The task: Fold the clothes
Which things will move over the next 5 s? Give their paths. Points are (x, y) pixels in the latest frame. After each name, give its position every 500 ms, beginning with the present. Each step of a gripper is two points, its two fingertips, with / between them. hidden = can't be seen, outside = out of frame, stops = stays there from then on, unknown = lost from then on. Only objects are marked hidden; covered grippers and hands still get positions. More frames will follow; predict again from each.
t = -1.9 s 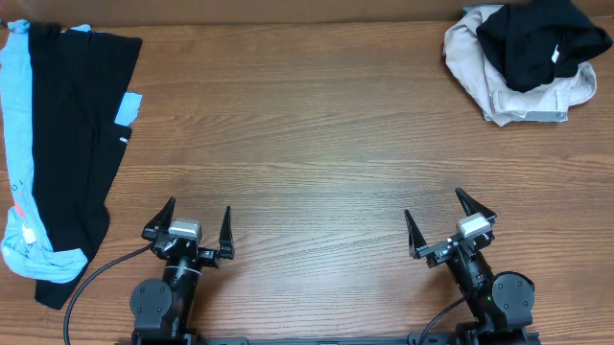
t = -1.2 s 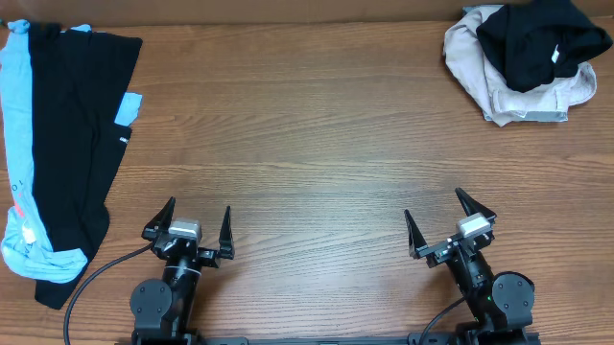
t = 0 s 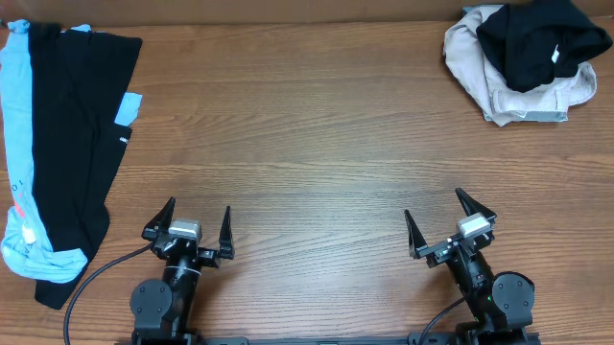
black t-shirt: (75, 146) (75, 146) (75, 146) (75, 146) (75, 146) (75, 146) (75, 146) (75, 146) (75, 146) (75, 146) (92, 134)
robot's left gripper: (174, 200)/(226, 207) (175, 200)/(226, 207) (173, 201)/(223, 204) (142, 195)/(199, 192) (124, 131)/(187, 126) (133, 113)/(194, 113) (68, 115)/(126, 102) (49, 147)/(98, 137) (76, 169)/(106, 164) (83, 166)/(84, 166) (109, 127)/(109, 127)
robot's right gripper: (408, 211)/(457, 190) (408, 211)/(457, 190) (409, 210)/(458, 190) (403, 212)/(450, 186) (397, 174)/(439, 142) (368, 130)/(399, 113) (363, 132)/(392, 118) (367, 140)/(399, 130) (370, 138)/(399, 131) (371, 137)/(399, 131) (373, 132)/(397, 127)

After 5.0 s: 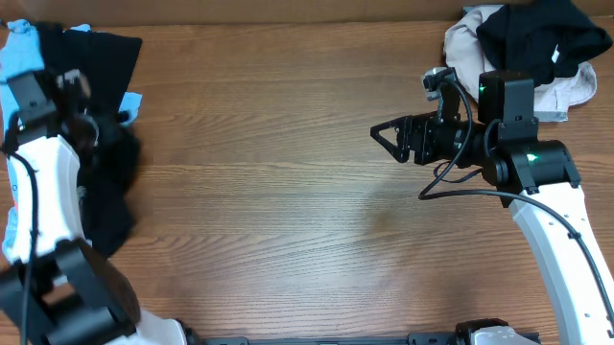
black t-shirt: (92, 134) (222, 133) (317, 93) (308, 146) (280, 168) (274, 170) (274, 170) (277, 161) (280, 150) (283, 139) (277, 142)
robot's left gripper: (109, 127)/(109, 127) (241, 88)/(242, 88) (315, 16)/(316, 16) (272, 81)/(273, 81) (181, 101)/(236, 92) (217, 135)/(263, 129) (237, 163)/(253, 163) (244, 155)/(267, 156) (253, 144)/(253, 144) (232, 42)/(232, 42) (245, 50)/(245, 50)
robot's right gripper: (373, 132)/(397, 127) (397, 153)/(417, 157) (426, 167)/(449, 172) (426, 166)/(450, 170) (376, 164)/(400, 163) (370, 156)/(397, 157) (374, 154)/(402, 154) (374, 151)/(402, 151) (373, 146)/(400, 146) (361, 139)/(388, 137) (358, 155)/(380, 154)

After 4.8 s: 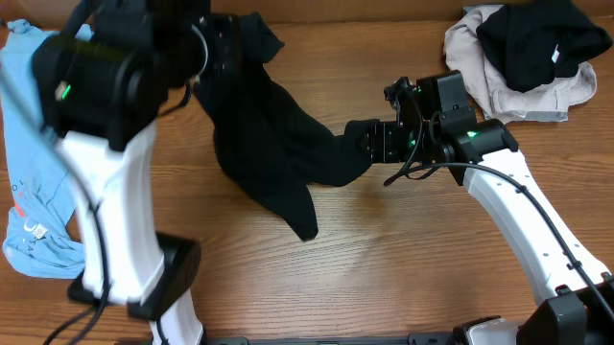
black t-shirt: (276, 135) (279, 157) (275, 158) (274, 157) (274, 157) (274, 157) (275, 157) (279, 159) (288, 171) (287, 191) (275, 199)
robot's left gripper: (230, 38)/(230, 38) (261, 72)/(261, 72) (243, 68)/(243, 68) (236, 60)/(236, 60) (235, 63)/(235, 63) (235, 60)/(235, 60) (232, 61)/(233, 61) (229, 60)/(229, 60) (223, 57)/(223, 57) (194, 65)/(194, 65) (192, 63)/(192, 63)
robot's right gripper: (358, 144)/(381, 142) (340, 168)/(368, 164) (342, 163)/(370, 161) (372, 146)/(409, 145) (390, 159)/(426, 164) (360, 151)/(391, 154) (351, 166)/(376, 167) (357, 176)/(357, 176) (395, 223)/(395, 223) (345, 317)/(369, 318) (351, 215)/(383, 219)

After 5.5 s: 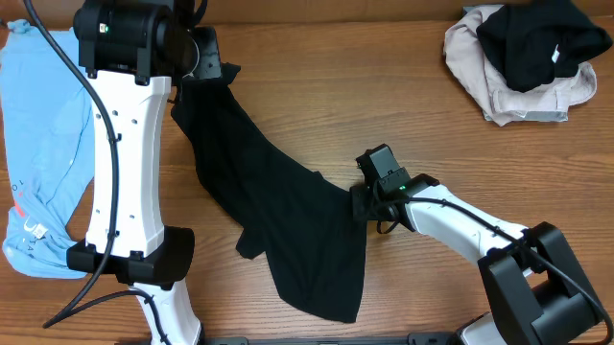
black t-shirt: (276, 199) (286, 175) (278, 162) (279, 182) stops
robot's left gripper: (194, 66)/(194, 66) (202, 63)/(202, 63) (205, 66)/(205, 66) (210, 68)/(210, 68) (212, 57)/(212, 57) stops
robot's right gripper: (353, 207)/(370, 207) (401, 148)/(401, 148) (367, 230)/(368, 230) (345, 245)/(374, 244) (350, 200)/(370, 199) (363, 180)/(383, 180) (361, 191)/(377, 191) (365, 183)/(366, 183) (360, 194)/(380, 194) (359, 198)/(378, 197) (358, 192)/(378, 190)

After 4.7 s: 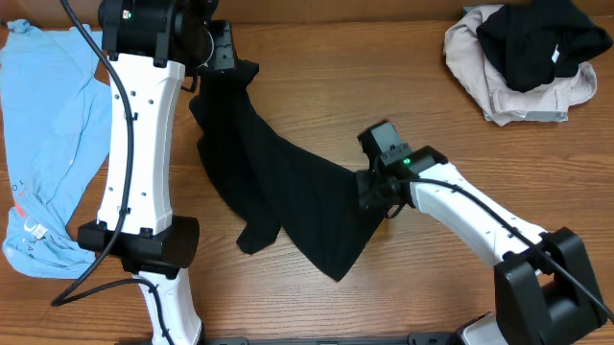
black t-shirt: (281, 180) (281, 180) (281, 180) (285, 161) (259, 98) (278, 210) (288, 209) (295, 167) (295, 157) (286, 164) (282, 166)
robot's left gripper: (212, 59)/(212, 58) (212, 59)/(212, 58) (212, 60)/(212, 60) (202, 49)/(203, 49) (60, 77)/(63, 77) (11, 137)/(12, 137) (130, 62)/(130, 62) (189, 63)/(189, 63) (178, 86)/(178, 86) (162, 99)/(200, 96) (139, 78)/(187, 67)
robot's right gripper: (362, 195)/(381, 194) (353, 195)/(371, 193) (359, 200)/(362, 199) (380, 137)/(381, 137) (503, 86)/(503, 86) (570, 162)/(571, 162) (474, 90)/(475, 90) (439, 83)/(439, 83) (444, 115)/(444, 116) (423, 153)/(437, 157) (427, 146)/(453, 151)

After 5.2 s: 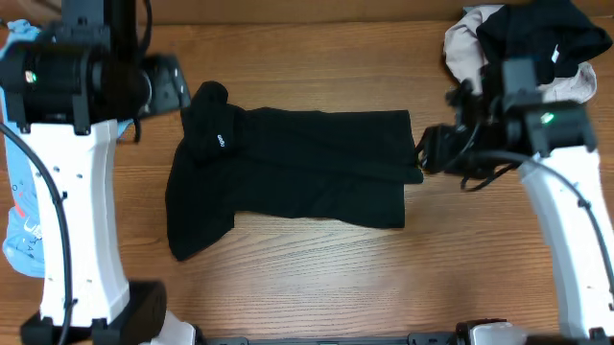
black t-shirt: (282, 166) (282, 166) (282, 166) (282, 166) (282, 167) (285, 162) (288, 156) (290, 154) (290, 154) (310, 159) (342, 166)
robot's left gripper: (128, 104)/(177, 88) (153, 212)/(185, 192) (162, 272)/(185, 248) (174, 244)/(176, 242) (179, 251)/(179, 251) (165, 217)/(166, 217) (149, 164)/(150, 164) (174, 147)/(194, 137) (155, 144)/(199, 125) (138, 118)/(187, 97) (140, 121)/(188, 100)
robot's right gripper: (417, 158)/(444, 162) (385, 214)/(418, 219) (380, 216)/(412, 221) (377, 218)/(406, 223) (384, 231)/(406, 236) (395, 232)/(396, 232) (416, 211)/(416, 211) (393, 165)/(423, 176) (388, 166)/(424, 177) (416, 191)/(417, 192) (432, 161)/(433, 161)

